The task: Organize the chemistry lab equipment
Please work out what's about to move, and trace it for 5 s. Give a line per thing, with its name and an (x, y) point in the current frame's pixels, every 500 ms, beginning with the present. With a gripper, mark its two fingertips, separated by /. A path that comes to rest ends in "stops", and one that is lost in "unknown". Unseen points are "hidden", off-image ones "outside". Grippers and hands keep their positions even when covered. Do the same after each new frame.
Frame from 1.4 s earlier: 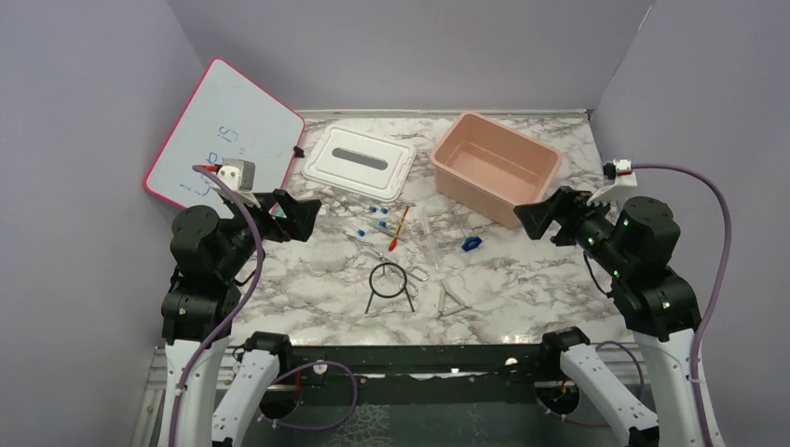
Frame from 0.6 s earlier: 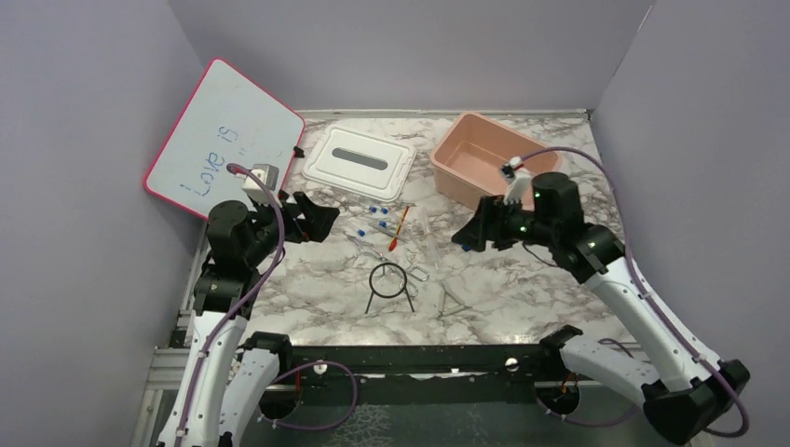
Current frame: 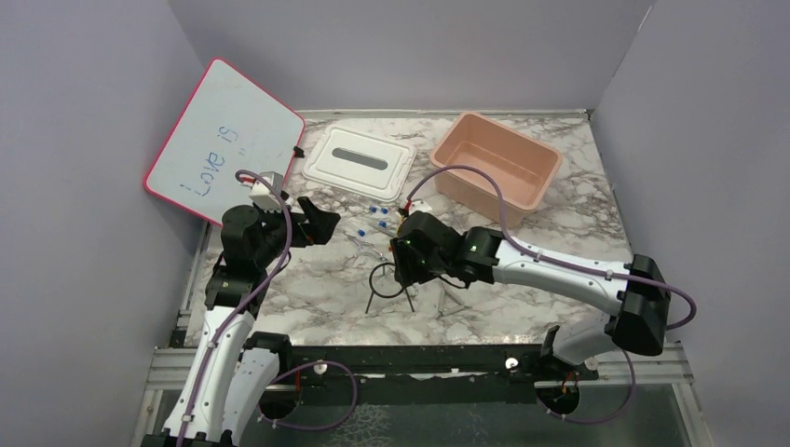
black wire tripod stand: (389, 285) (391, 287) (393, 288) (413, 258) (446, 207) (479, 156) (478, 146) (470, 146) stops
robot's left gripper: (308, 214)/(338, 214) (309, 215)/(339, 215) (309, 214)/(339, 216) (305, 215)/(336, 215) (302, 215)/(333, 213) (310, 197)/(340, 195) (312, 197)/(342, 195) (311, 197)/(341, 195) stops
robot's right gripper: (398, 275)/(416, 268) (402, 283)/(414, 280) (407, 280)/(409, 279) (394, 248)/(397, 247) (453, 137)/(456, 137) (505, 133)/(507, 134) (488, 147)/(490, 147) (479, 142)/(485, 144) (483, 137)/(495, 140) (479, 152)/(494, 153) (458, 211)/(474, 207)

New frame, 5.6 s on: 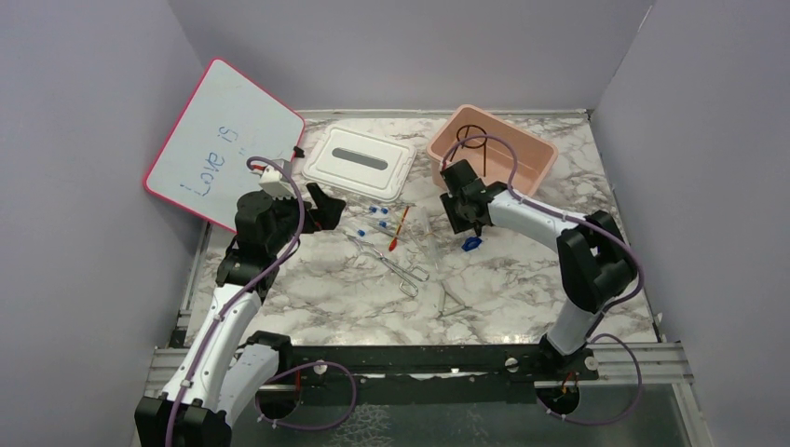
graduated cylinder with blue base: (462, 230) (462, 230) (458, 204) (465, 158) (474, 140) (479, 163) (486, 175) (489, 181) (489, 182) (489, 182) hidden
robot's right gripper: (458, 226)/(470, 221) (459, 232)/(468, 227) (459, 228)/(465, 224) (455, 149)/(462, 145) (477, 147)/(482, 142) (479, 173)/(484, 169) (483, 185)/(487, 180) (482, 192)/(486, 188) (477, 185)/(486, 176) (482, 153)/(496, 144) (429, 220)/(446, 215)

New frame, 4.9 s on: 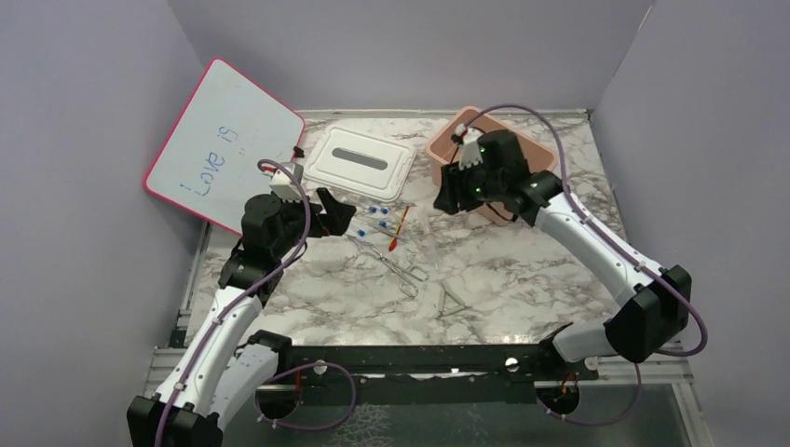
clear plastic pipettes: (430, 240) (430, 240) (430, 240) (431, 223) (448, 152) (501, 134) (493, 160) (486, 182) (485, 186) hidden (485, 186)
robot's left gripper: (324, 205)/(355, 207) (324, 209)/(354, 211) (329, 209)/(356, 212) (328, 209)/(356, 212) (328, 206)/(356, 210) (329, 203)/(356, 208) (333, 202)/(360, 206) (337, 204)/(364, 207) (337, 204)/(364, 208) (342, 208)/(368, 212) (350, 215)/(374, 219)
robot's right gripper: (437, 202)/(453, 196) (423, 233)/(441, 232) (424, 236)/(434, 235) (425, 232)/(429, 232) (450, 143)/(453, 142) (493, 138)/(496, 136) (480, 169)/(483, 166) (472, 191)/(479, 184) (475, 174)/(485, 165) (450, 175)/(464, 168) (457, 247)/(472, 246)

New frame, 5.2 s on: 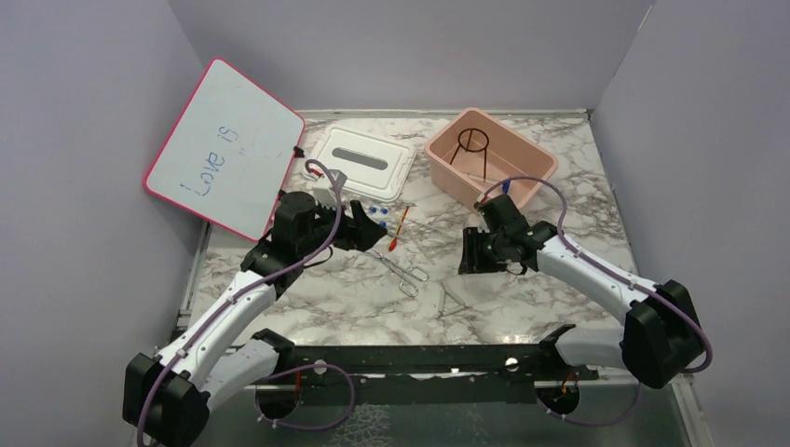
clay triangle: (451, 300) (449, 299) (444, 284) (448, 234) (477, 179) (506, 172) (501, 181) (495, 186) (492, 186) (492, 186) hidden
robot's left gripper: (366, 225)/(386, 230) (387, 245)/(406, 248) (384, 246)/(404, 249) (377, 223)/(398, 229) (372, 210)/(393, 217) (369, 212)/(392, 220) (371, 214)/(394, 222) (372, 214)/(394, 222) (369, 213)/(393, 221) (355, 219)/(386, 224) (335, 219)/(367, 218)
robot's right gripper: (460, 271)/(475, 270) (449, 295)/(459, 293) (448, 292)/(448, 292) (441, 227)/(442, 227) (495, 161)/(496, 161) (509, 163)/(510, 163) (510, 168)/(511, 168) (498, 179)/(504, 178) (504, 165)/(516, 164) (475, 153)/(489, 151) (404, 237)/(416, 229)

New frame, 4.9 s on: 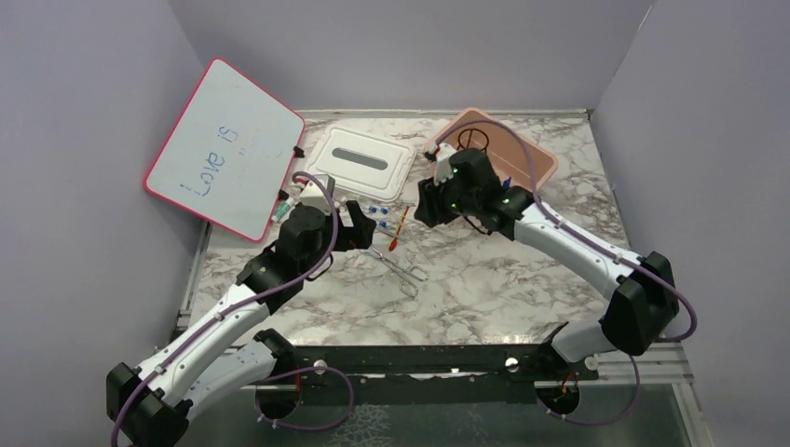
metal crucible tongs: (393, 265) (393, 265) (393, 265) (400, 269) (424, 230) (455, 160) (484, 142) (476, 164) (479, 176) (481, 184) (481, 186)
robot's left gripper: (342, 221)/(374, 222) (315, 210)/(349, 210) (308, 208)/(343, 210) (306, 209)/(340, 211) (303, 206)/(338, 208) (311, 206)/(346, 209) (329, 210)/(362, 214) (334, 213)/(367, 217) stops
robot's right gripper: (415, 216)/(428, 209) (389, 264)/(400, 255) (380, 262)/(389, 254) (387, 261)/(387, 260) (387, 239)/(387, 239) (445, 154)/(446, 153) (483, 132)/(484, 131) (474, 161)/(474, 160) (472, 174)/(473, 173) (475, 186)/(476, 185) (471, 188)/(478, 183)

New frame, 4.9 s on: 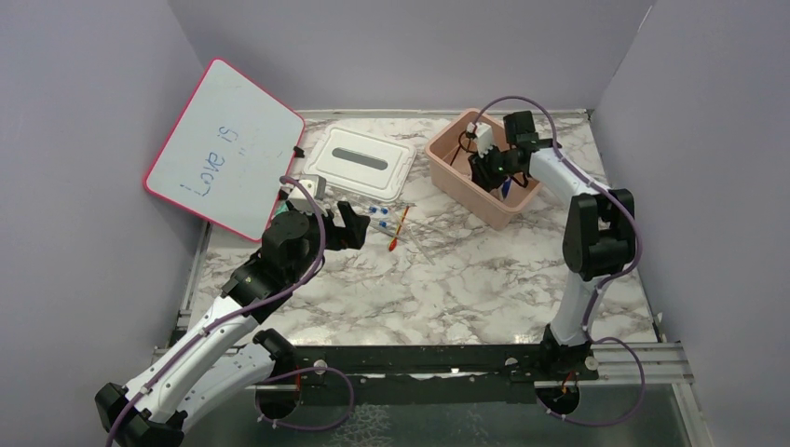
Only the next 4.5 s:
thin test tube brush: (411, 238) (411, 238) (411, 238) (411, 238) (411, 238) (411, 237) (407, 198) (467, 151) (490, 150) (486, 173)
robot's right gripper: (471, 189)/(477, 184) (484, 164)/(492, 158) (430, 193)/(438, 188) (412, 241)/(420, 237) (413, 240)/(418, 238) (412, 234)/(412, 234) (415, 206)/(415, 206) (467, 155)/(467, 155) (490, 160)/(490, 160) (477, 188)/(478, 187)

